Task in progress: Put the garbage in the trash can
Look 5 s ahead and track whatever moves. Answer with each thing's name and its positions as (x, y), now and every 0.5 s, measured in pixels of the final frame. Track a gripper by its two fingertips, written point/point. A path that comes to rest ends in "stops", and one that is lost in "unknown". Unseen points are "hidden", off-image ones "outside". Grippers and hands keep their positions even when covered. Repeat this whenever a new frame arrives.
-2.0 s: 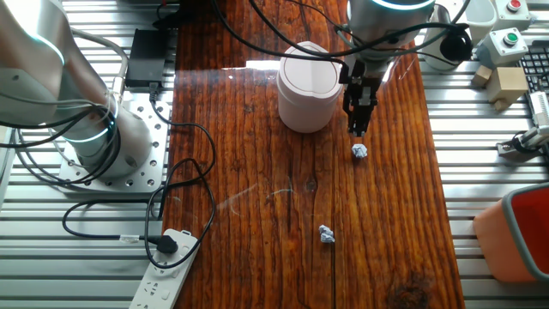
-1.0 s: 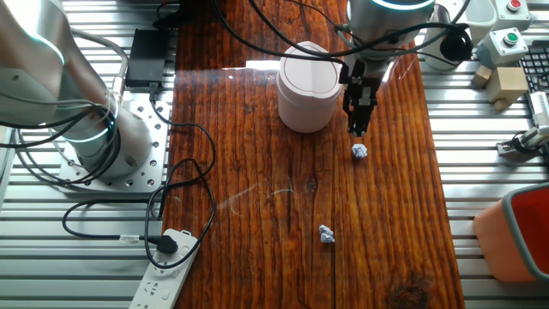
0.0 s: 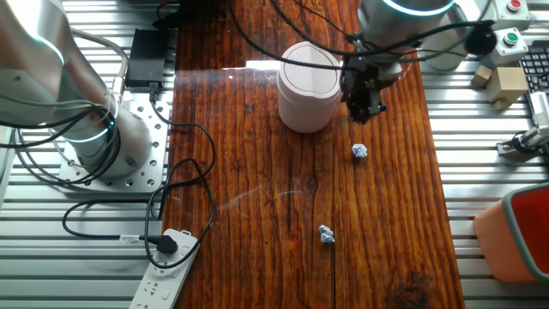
gripper: (345, 101)/(352, 120) (348, 111)/(348, 112) (348, 119)/(348, 119) (353, 133)/(353, 133) (363, 128)/(363, 128) (365, 135)/(365, 135) (365, 137)/(365, 137) (366, 137)/(367, 137) (363, 135)/(370, 143) (358, 138)/(374, 158) (353, 142)/(369, 162)

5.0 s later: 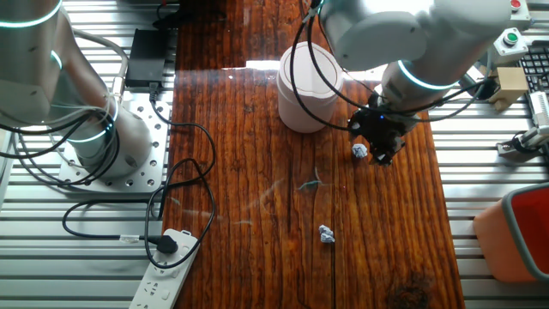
crumpled paper ball: (359, 151) (359, 151) (359, 149) (365, 142) (366, 117) (367, 103) (365, 103) (367, 103) (364, 94) (356, 84) (345, 77)
gripper: (353, 142)/(369, 162) (350, 144)/(367, 163) (352, 148)/(362, 161) (360, 144)/(364, 150) (363, 118)/(367, 124) (360, 105)/(363, 111) (359, 105)/(363, 111) (361, 105)/(366, 111) (358, 102)/(363, 108) (350, 86)/(354, 92) (338, 78)/(342, 84)

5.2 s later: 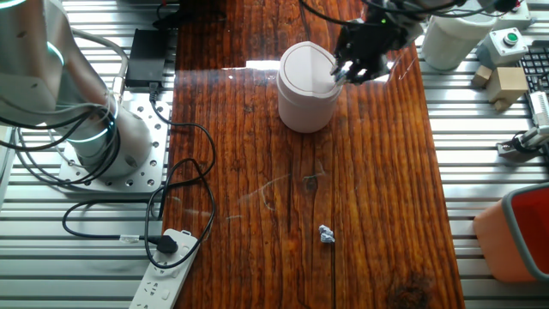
crumpled paper ball: (340, 76) (330, 77) (330, 78) (330, 78) (328, 60) stops
pink swing-lid trash can: (309, 88) (309, 88) (309, 88) (312, 92) (313, 98) stops
gripper: (334, 76)/(337, 82) (325, 79)/(328, 86) (323, 81)/(326, 87) (323, 78)/(328, 88) (322, 68)/(333, 90) (324, 69)/(332, 85) (347, 69)/(349, 72) (352, 64)/(352, 64) (350, 58)/(350, 58) stops

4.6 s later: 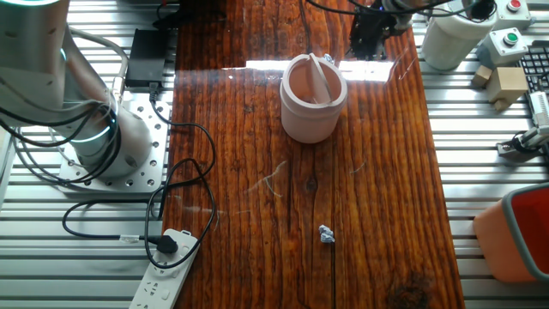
crumpled paper ball: (328, 60) (328, 60) (328, 60) (328, 60) (328, 60) (328, 60) (328, 59) (329, 57) (334, 50) (336, 49) (333, 64)
gripper: (348, 58)/(348, 58) (349, 58)/(349, 58) (349, 58)/(349, 58) (335, 49)/(340, 57) (325, 47)/(337, 66) (323, 52)/(335, 70) (323, 54)/(333, 70) (325, 57)/(329, 63) (331, 51)/(337, 57) (337, 45)/(343, 51) (330, 59)/(337, 65)

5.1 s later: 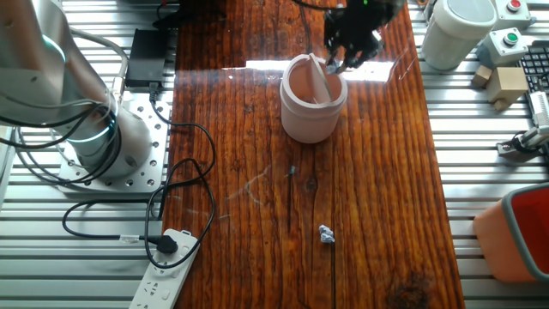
gripper: (331, 66)/(338, 72) (325, 75)/(332, 81) (327, 76)/(336, 83) (324, 62)/(345, 79) (334, 65)/(347, 75) (346, 50)/(346, 50) (345, 48)/(345, 48) (345, 48)/(345, 48) (347, 49)/(347, 49) (349, 75)/(349, 75) (349, 102)/(349, 102)

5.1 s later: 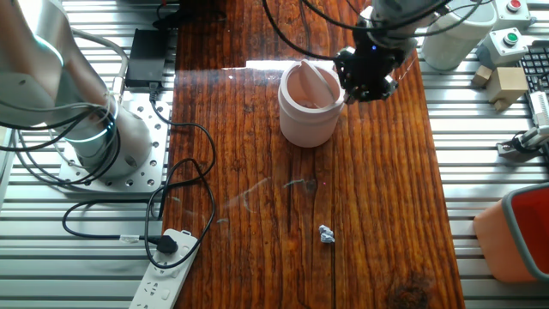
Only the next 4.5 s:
gripper: (350, 101)/(350, 101) (353, 98)/(353, 98) (354, 98)/(354, 98) (354, 99)/(354, 99) (357, 108)/(357, 108) (362, 154)/(362, 154) (340, 193)/(345, 198) (327, 207)/(343, 220) (318, 219)/(334, 230) (313, 226)/(329, 236)

